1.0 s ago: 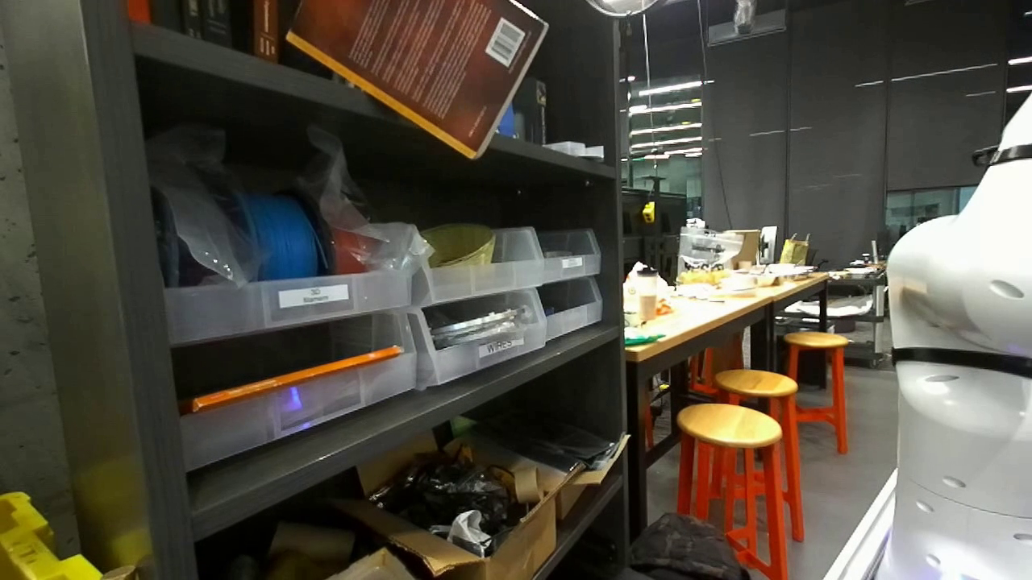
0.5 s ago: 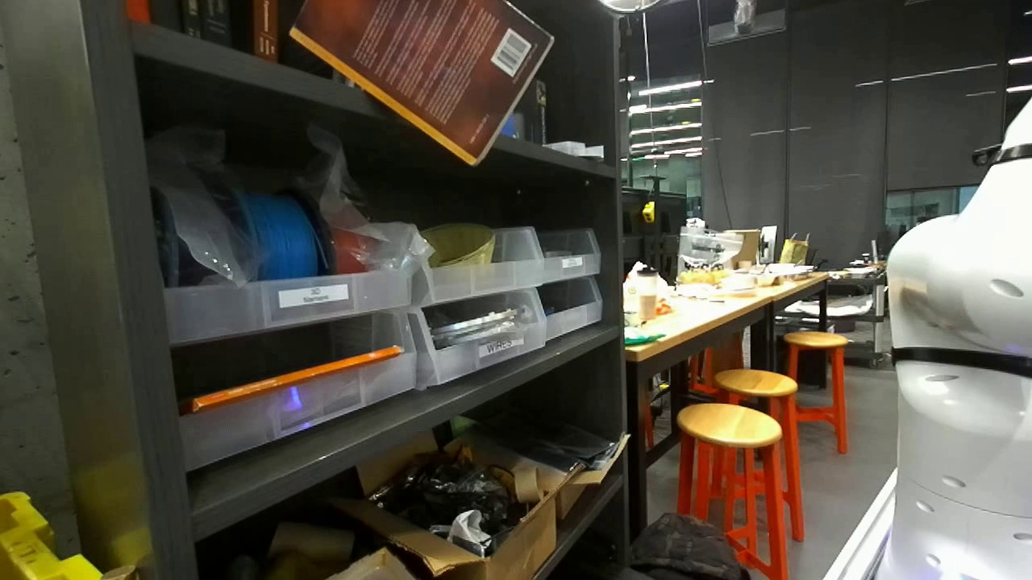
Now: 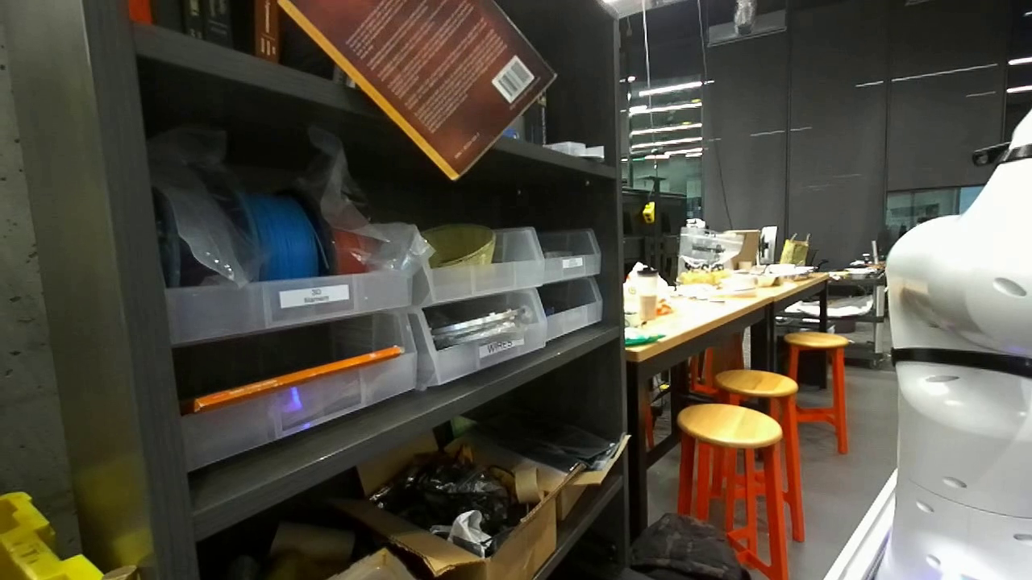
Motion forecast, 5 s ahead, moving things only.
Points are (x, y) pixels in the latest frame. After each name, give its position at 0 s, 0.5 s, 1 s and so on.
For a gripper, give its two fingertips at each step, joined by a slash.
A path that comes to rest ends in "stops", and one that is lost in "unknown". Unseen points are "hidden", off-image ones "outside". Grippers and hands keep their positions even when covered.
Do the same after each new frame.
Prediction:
reddish-brown book with barcode: (421, 34) (447, 31) (473, 28) (499, 25) (527, 19) (560, 22) (580, 28) (593, 35) (590, 42) (570, 64) (583, 56)

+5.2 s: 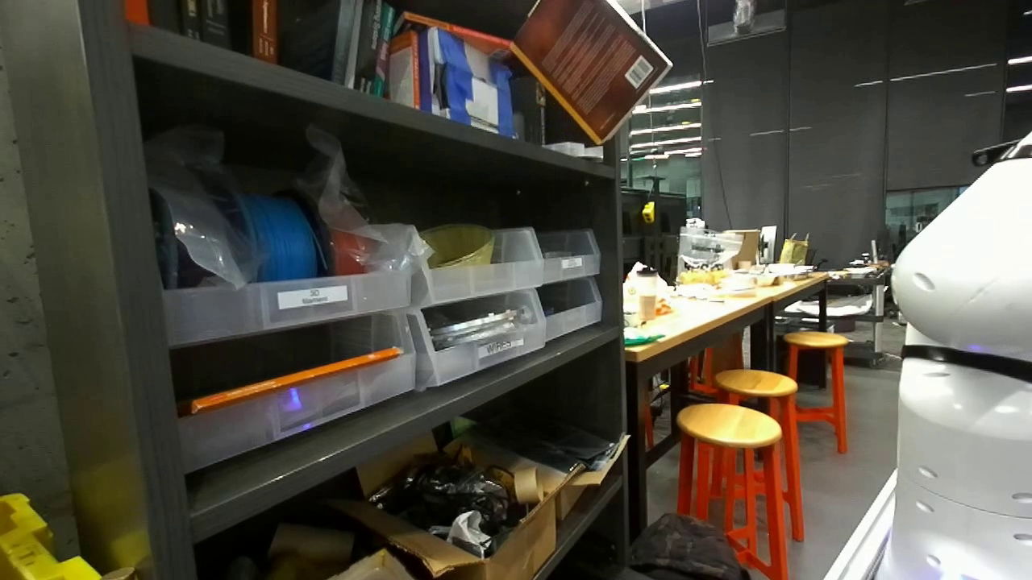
reddish-brown book with barcode: (590, 52) (589, 48) (587, 45) (585, 42) (572, 46) (560, 60) (534, 93) (526, 102) stops
gripper: outside outside outside outside outside outside outside outside outside outside (593, 4)/outside

